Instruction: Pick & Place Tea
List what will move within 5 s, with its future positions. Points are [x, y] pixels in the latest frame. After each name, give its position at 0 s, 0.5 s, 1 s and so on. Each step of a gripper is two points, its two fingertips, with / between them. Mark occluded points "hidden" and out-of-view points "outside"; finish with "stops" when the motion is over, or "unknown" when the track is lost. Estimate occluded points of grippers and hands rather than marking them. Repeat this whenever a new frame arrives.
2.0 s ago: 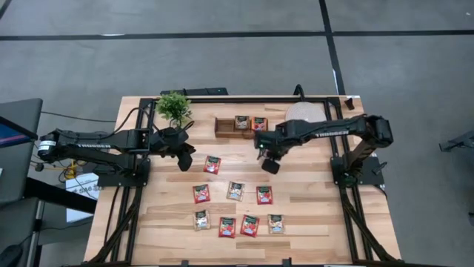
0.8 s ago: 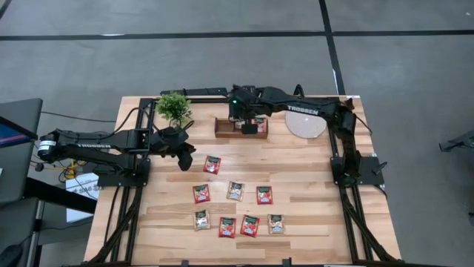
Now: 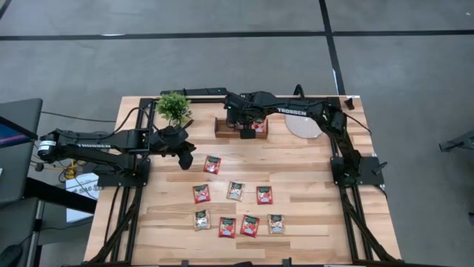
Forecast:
robot's right gripper: [243, 119]/[243, 119] [243, 120]/[243, 120] [242, 121]/[242, 117] [254, 141]/[253, 136] [276, 182]/[275, 177] [278, 212]/[276, 208] [275, 213]/[274, 208] [276, 218]/[275, 213] [279, 216]/[278, 212] [280, 216]/[280, 211] [281, 211]/[281, 210]

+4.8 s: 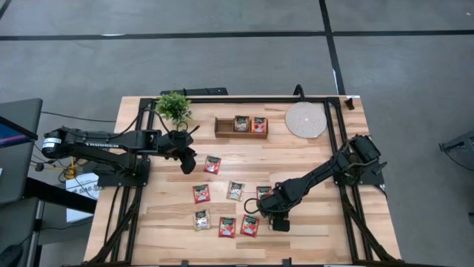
robot's right gripper: [280, 212]/[280, 209] [283, 208]/[284, 208] [283, 184]/[283, 184] [255, 144]/[255, 144] [249, 118]/[249, 118] [245, 122]/[245, 122] [246, 125]/[246, 125] [245, 124]/[245, 124] [245, 122]/[244, 118] [244, 116]/[243, 111] [245, 154]/[244, 151]

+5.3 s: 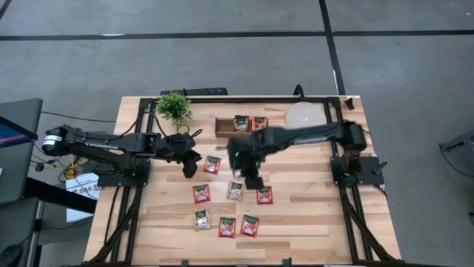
beige tea bag: [236, 191] [236, 191] [236, 191] [236, 191] hidden hidden hidden hidden [241, 122] stops
robot's right gripper: [243, 177]/[242, 173] [239, 190]/[239, 186] [237, 185]/[237, 181] [240, 183]/[241, 179] [244, 178]/[244, 177] [247, 170]/[247, 170] [245, 133]/[245, 133] [246, 122]/[246, 122] stops

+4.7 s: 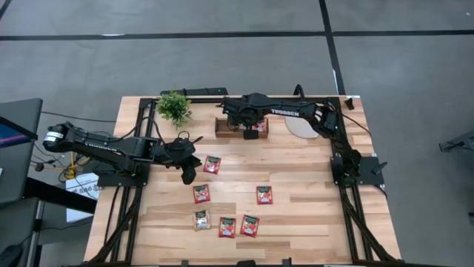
robot's left gripper: [201, 162]/[202, 164] [201, 161]/[202, 163] [202, 161]/[203, 163] [201, 165]/[202, 167] [190, 185]/[191, 188] [202, 207]/[202, 210] [206, 213]/[207, 216] [204, 208]/[205, 211] stops
robot's right gripper: [248, 119]/[248, 119] [246, 119]/[246, 119] [246, 122]/[245, 118] [256, 125]/[256, 121] [271, 158]/[272, 153] [285, 174]/[286, 170] [286, 179]/[287, 174] stops

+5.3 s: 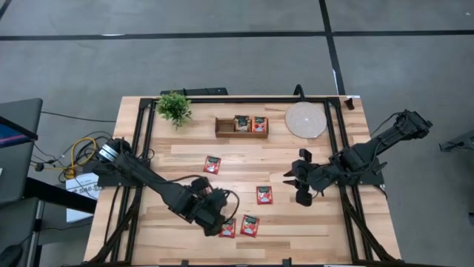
beige tea bag: hidden hidden [256, 156] [262, 151] [263, 151] [264, 151] [264, 151] [264, 151] [262, 149] [249, 135] [235, 120]
robot's left gripper: [217, 204]/[217, 204] [237, 168]/[237, 168] [253, 149]/[253, 149] [257, 147]/[257, 147] [258, 145]/[258, 145] [259, 146]/[259, 146] [259, 146]/[259, 146] [259, 146]/[259, 146] [256, 142]/[259, 149] [207, 128]/[213, 136] [179, 128]/[185, 135]
robot's right gripper: [284, 181]/[284, 176] [267, 171]/[267, 161] [261, 151]/[263, 141] [261, 146]/[263, 137] [261, 148]/[262, 142] [261, 147]/[262, 142] [262, 149]/[262, 148] [261, 148]/[261, 148] [261, 147]/[261, 147] [249, 131]/[249, 131] [236, 116]/[236, 116]

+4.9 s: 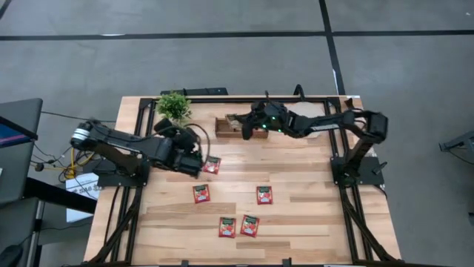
robot's left gripper: [182, 127]/[188, 134] [172, 127]/[179, 134] stops
robot's right gripper: [235, 117]/[235, 117] [240, 111]/[240, 111] [242, 113]/[242, 113] [242, 115]/[242, 115] [243, 116]/[243, 116] [242, 114]/[244, 113] [237, 111]/[237, 111] [243, 119]/[245, 113] [239, 124]/[241, 119] stops

